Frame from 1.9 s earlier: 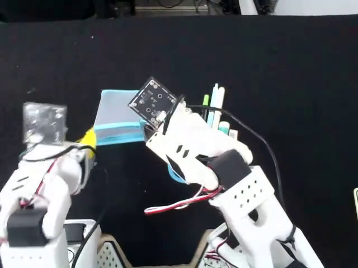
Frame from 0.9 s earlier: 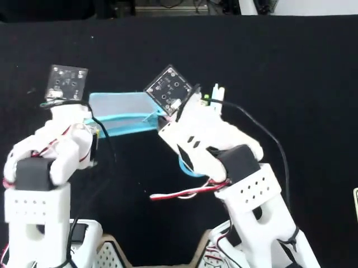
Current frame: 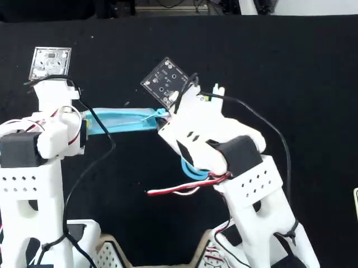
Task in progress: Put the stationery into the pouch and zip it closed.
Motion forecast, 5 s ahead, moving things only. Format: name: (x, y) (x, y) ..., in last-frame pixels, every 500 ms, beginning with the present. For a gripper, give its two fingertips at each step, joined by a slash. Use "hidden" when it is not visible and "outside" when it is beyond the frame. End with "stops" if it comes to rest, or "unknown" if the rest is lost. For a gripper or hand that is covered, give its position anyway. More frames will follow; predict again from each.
pink and white eraser: hidden hidden hidden hidden (232, 145) (232, 145) (232, 145) (236, 150) (240, 154) (244, 159) hidden
left gripper: (86, 124)/(82, 121) (85, 122)/(82, 118) (84, 122)/(81, 119) (88, 125)/(85, 121) (82, 127)/(78, 124) (82, 130)/(79, 127) stops
right gripper: (162, 119)/(168, 114) (163, 119)/(169, 114) (163, 119)/(169, 114) (175, 120)/(182, 114) (213, 109)/(230, 102) (220, 123)/(237, 119) (228, 137)/(243, 136) (231, 141)/(246, 140) (235, 146)/(248, 144) (239, 150)/(250, 149) (259, 148)/(270, 148)

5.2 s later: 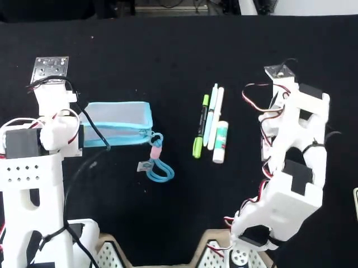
pink and white eraser: hidden hidden hidden hidden hidden hidden hidden (131, 139) (116, 136) (117, 131) (118, 125)
right gripper: (267, 147)/(279, 147) (263, 148)/(279, 149) (282, 153)/(296, 154) (288, 159)/(299, 157) (287, 157)/(298, 154) (279, 144)/(290, 140) (201, 123)/(213, 112) (117, 138)/(129, 124) (105, 138)/(116, 125) (107, 133)/(117, 120) (109, 128)/(119, 116)

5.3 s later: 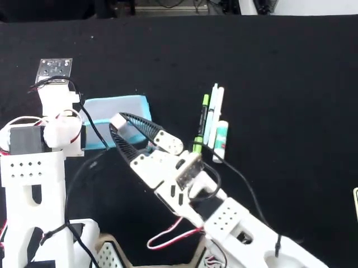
blue mesh zipper pouch: (116, 121) (116, 124) (115, 128) (115, 129) (115, 127) (115, 128) (116, 126) stops
pink and white eraser: (119, 122) (122, 135) (124, 147) (122, 151) (113, 143) (116, 146) hidden hidden hidden hidden hidden
green and white glue stick: (221, 142) (221, 142) (221, 142) (221, 142) (221, 142) (221, 142) (221, 142) (221, 142) (221, 142) (222, 142) (229, 144)
right gripper: (110, 125)/(120, 113) (113, 138)/(122, 126) (116, 151)/(124, 138) (114, 155)/(122, 142) (104, 147)/(112, 134) (107, 151)/(115, 137) (126, 136)/(136, 124) (170, 120)/(186, 112) (218, 121)/(238, 117) (220, 130)/(239, 128) (225, 134)/(242, 133)

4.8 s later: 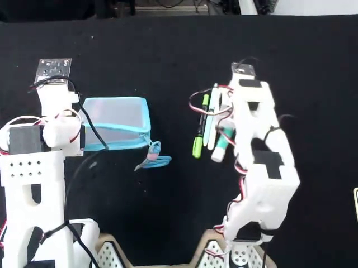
green and white glue stick: (223, 142) (233, 146) (239, 148) (233, 148) (191, 149) (127, 151) (124, 141) (121, 130) hidden hidden hidden
right gripper: (221, 132)/(240, 131) (226, 137)/(240, 133) (226, 141)/(238, 133) (219, 139)/(230, 131) (176, 142)/(188, 130) (111, 153)/(124, 134) (110, 142)/(122, 126) (109, 132)/(121, 118) (122, 124)/(135, 111) (144, 116)/(160, 104) (188, 110)/(207, 103)

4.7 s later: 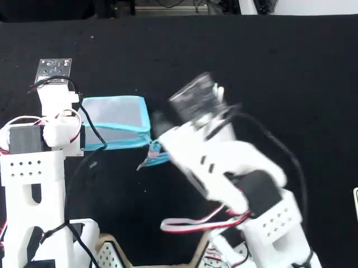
green and black highlighter: hidden (201, 127) (201, 127) (201, 127) (201, 127) (212, 125) (220, 124) (283, 156) (284, 159) hidden hidden
light blue pen: (211, 115) (211, 115) (211, 115) (211, 115) (211, 115) hidden hidden (220, 116) stops
white pen: (216, 118) (216, 118) (216, 118) (216, 118) hidden hidden hidden (228, 119) stops
right gripper: (153, 113)/(170, 102) (211, 108)/(231, 104) (217, 106)/(236, 105) (205, 103)/(223, 101) (201, 106)/(214, 103) (209, 104)/(218, 102) (232, 109)/(240, 107) (277, 133)/(284, 132) (274, 140)/(281, 137) (275, 145)/(284, 141) (272, 149)/(284, 145)

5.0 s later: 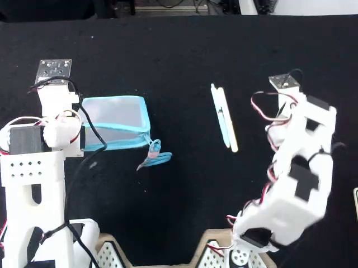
green and black highlighter: hidden hidden hidden (286, 182) (221, 164) (157, 147) (128, 140) (123, 141) (125, 139) hidden hidden
right gripper: (272, 149)/(284, 145) (267, 160)/(279, 156) (273, 157)/(280, 154) (267, 155)/(275, 151) (206, 147)/(214, 141) (144, 140)/(153, 131) (118, 139)/(126, 129) (115, 142)/(122, 132) (118, 149)/(130, 133) (131, 149)/(143, 132) (182, 131)/(199, 121)

